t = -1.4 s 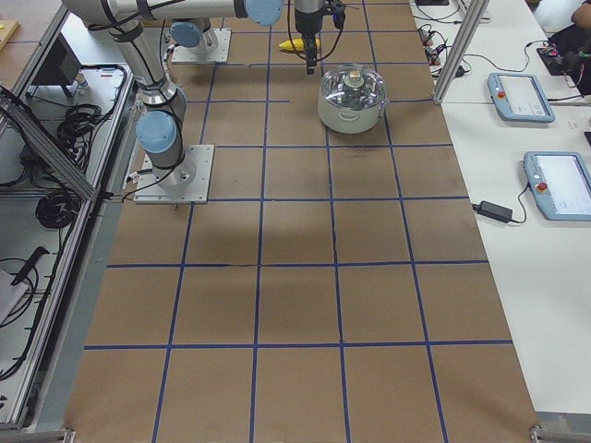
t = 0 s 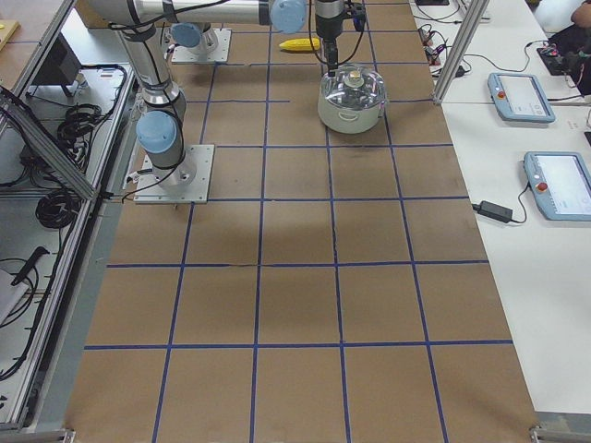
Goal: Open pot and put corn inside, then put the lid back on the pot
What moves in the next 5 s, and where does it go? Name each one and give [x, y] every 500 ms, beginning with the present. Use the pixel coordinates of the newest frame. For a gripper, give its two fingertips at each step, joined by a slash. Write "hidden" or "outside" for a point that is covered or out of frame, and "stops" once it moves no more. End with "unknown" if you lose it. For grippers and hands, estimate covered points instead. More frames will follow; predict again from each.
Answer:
glass pot lid: [353, 86] [353, 86] [353, 86] [353, 86] [353, 86] [356, 77] [359, 69] [365, 66] [360, 72] [352, 82] [344, 103]
right gripper: [331, 76]/[331, 69] [347, 79]/[346, 72] [363, 82]/[361, 75] [365, 83]/[363, 76] [361, 82]/[360, 78] [364, 72]/[363, 68] [368, 63]/[366, 58] [374, 61]/[372, 56] [369, 68]/[367, 63] [361, 77]/[360, 71] [350, 98]/[350, 93]
left gripper: outside outside outside outside outside outside outside outside [316, 14]/[315, 9] [312, 36]/[312, 30] [308, 43]/[308, 37]

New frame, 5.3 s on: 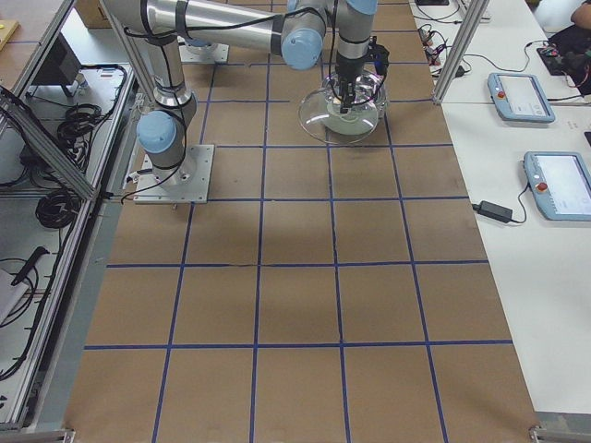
glass pot lid: [339, 115] [338, 118] [337, 119] [336, 119] [336, 119] [336, 119] [338, 115] [342, 108] [343, 101] [344, 94] [345, 87]
yellow corn cob: hidden [312, 38] [324, 41] [335, 50] [343, 69] [350, 87] [352, 95] stops
right gripper: [344, 111]/[344, 105] [343, 114]/[343, 108] [342, 115]/[342, 109] [342, 115]/[342, 110] [342, 115]/[342, 110] [342, 115]/[342, 110] [343, 111]/[343, 106] [346, 104]/[346, 98] [347, 97]/[347, 91] [348, 90]/[348, 84] [349, 83]/[349, 78]
left gripper: [307, 47]/[307, 42] [315, 41]/[315, 36] [329, 43]/[329, 37] [342, 51]/[341, 45] [350, 66]/[349, 60] [358, 80]/[357, 74] outside outside outside outside outside

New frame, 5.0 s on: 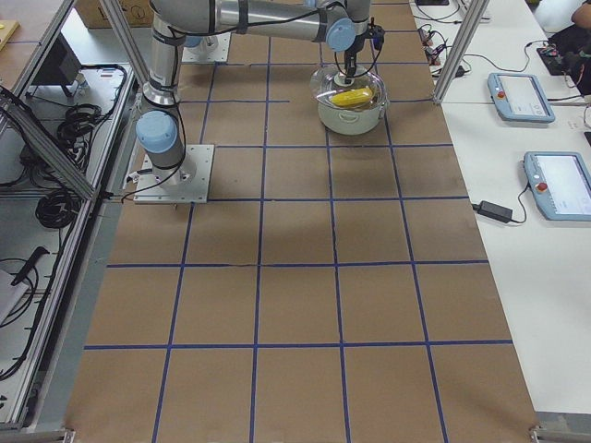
right gripper: [349, 83]/[349, 78] [354, 83]/[353, 78] [358, 83]/[357, 78] [359, 83]/[358, 78] [359, 83]/[358, 78] [359, 83]/[358, 78] [358, 84]/[357, 77] [362, 83]/[361, 76] [372, 81]/[370, 74] [367, 79]/[366, 71] [343, 75]/[342, 68]

